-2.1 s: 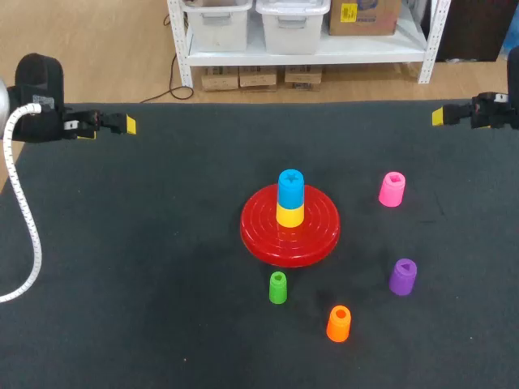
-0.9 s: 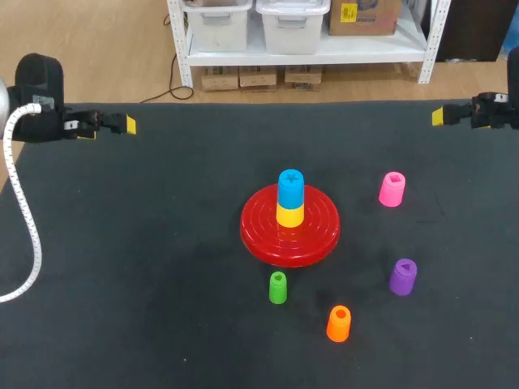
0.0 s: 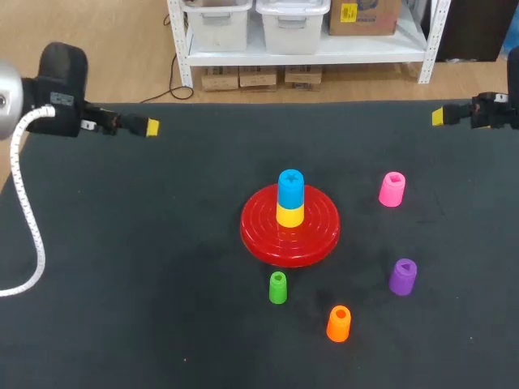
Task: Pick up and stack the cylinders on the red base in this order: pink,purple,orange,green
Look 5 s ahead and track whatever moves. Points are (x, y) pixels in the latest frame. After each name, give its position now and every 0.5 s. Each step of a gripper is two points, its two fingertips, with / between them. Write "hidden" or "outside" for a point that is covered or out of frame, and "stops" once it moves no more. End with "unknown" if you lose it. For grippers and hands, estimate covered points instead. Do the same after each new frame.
robot's left gripper: (118, 121)/(154, 129) (155, 144)/(177, 177) (174, 146)/(175, 193) (180, 151)/(165, 195) (183, 151)/(164, 192) (171, 136)/(158, 176) (179, 129)/(171, 171) stops
robot's right gripper: (436, 120)/(472, 123) (436, 120)/(472, 123) (436, 120)/(472, 123) (436, 120)/(472, 123) (436, 120)/(472, 123) (436, 120)/(472, 123) (436, 120)/(472, 123) (436, 120)/(472, 123) (432, 122)/(468, 125) (375, 135)/(415, 129) (374, 165)/(416, 152)

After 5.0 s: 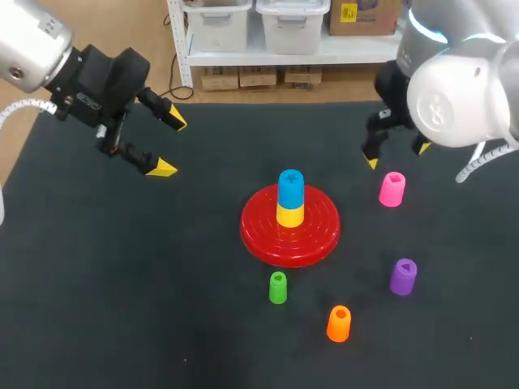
pink cylinder: (392, 190) (392, 190) (392, 190) (392, 190) (392, 190) (390, 184) (368, 166) (320, 139) (288, 160) (290, 164) (292, 168)
robot's right gripper: (374, 165)/(416, 152) (378, 183)/(420, 172) (382, 185)/(415, 175) (385, 182)/(403, 176) (387, 184)/(407, 178) (386, 185)/(404, 180) (374, 155)/(391, 149) (319, 132)/(334, 123) (283, 155)/(296, 145) (286, 155)/(299, 144) (287, 166)/(300, 155)

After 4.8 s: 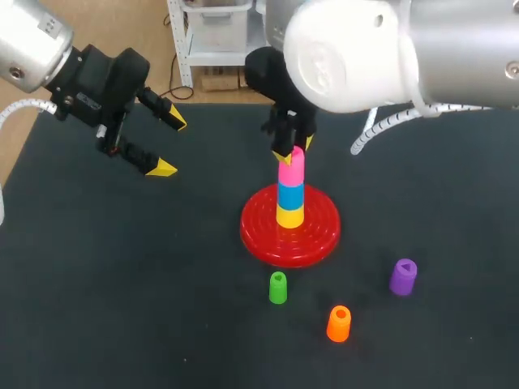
purple cylinder: (403, 277) (403, 277) (403, 277) (403, 277) (403, 277) (403, 277) (397, 259) (389, 237) (382, 215) (356, 192) (326, 168)
robot's right gripper: (287, 161)/(300, 150) (289, 168)/(302, 157) (282, 168)/(297, 154) (297, 186)/(325, 150) (368, 254)/(396, 220) (396, 277)/(423, 242) (400, 281)/(423, 253) (399, 270)/(409, 258) (383, 217)/(395, 207) (349, 142)/(361, 131) (303, 131)/(313, 119)

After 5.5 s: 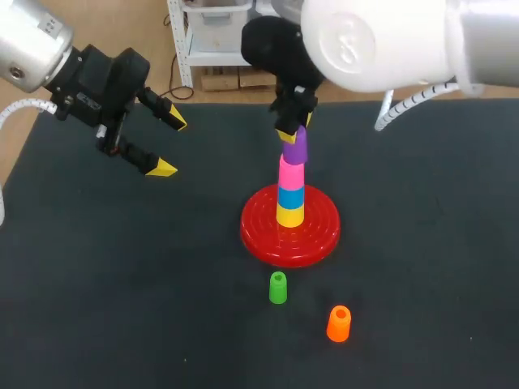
orange cylinder: (339, 324) (339, 324) (339, 324) (339, 324) (339, 324) (339, 324) (339, 324) (339, 324) (339, 324) (340, 324) (342, 296)
robot's right gripper: (290, 139)/(300, 127) (287, 141)/(296, 129) (286, 148)/(296, 136) (281, 157)/(298, 125) (323, 258)/(332, 209) (335, 295)/(339, 243) (337, 294)/(340, 242) (345, 335)/(345, 280) (340, 341)/(342, 289) (340, 331)/(342, 303) (345, 308)/(346, 293)

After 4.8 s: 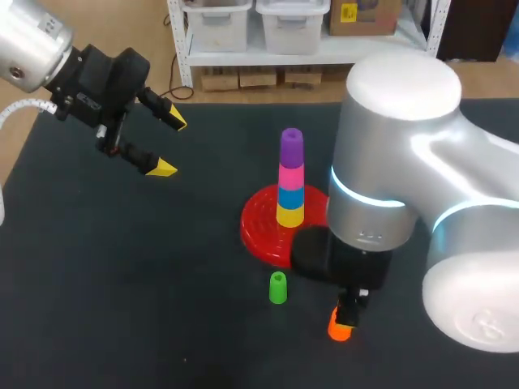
orange cylinder: (341, 323) (343, 256) (329, 143) (316, 136) (303, 129) (289, 122) (292, 127) (292, 128) hidden hidden hidden
robot's right gripper: (343, 322)/(344, 306) (344, 252)/(347, 237) (332, 136)/(337, 122) (304, 121)/(310, 108) (293, 114)/(299, 102) (288, 115)/(295, 104) (290, 124)/(296, 112) (271, 113)/(279, 89) (256, 224)/(261, 171) (277, 288)/(282, 238) (276, 309)/(283, 262)

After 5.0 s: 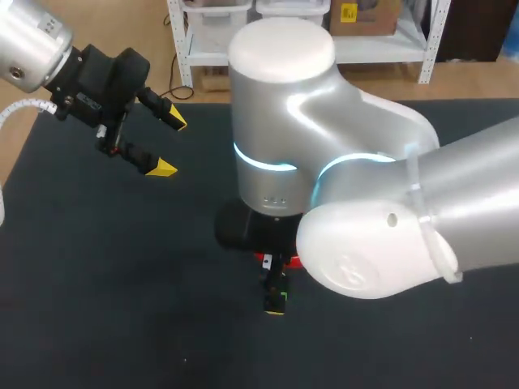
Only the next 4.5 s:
green cylinder: (278, 288) (278, 288) (278, 285) (283, 253) (297, 152) (298, 96) stops
robot's right gripper: (276, 309)/(283, 262) (277, 299)/(284, 263) (278, 287)/(281, 273) (282, 253)/(286, 242) (301, 137)/(305, 125) (300, 86)/(305, 74) (296, 93)/(302, 83) (294, 92)/(301, 81) (299, 93)/(305, 83) (295, 87)/(301, 77)

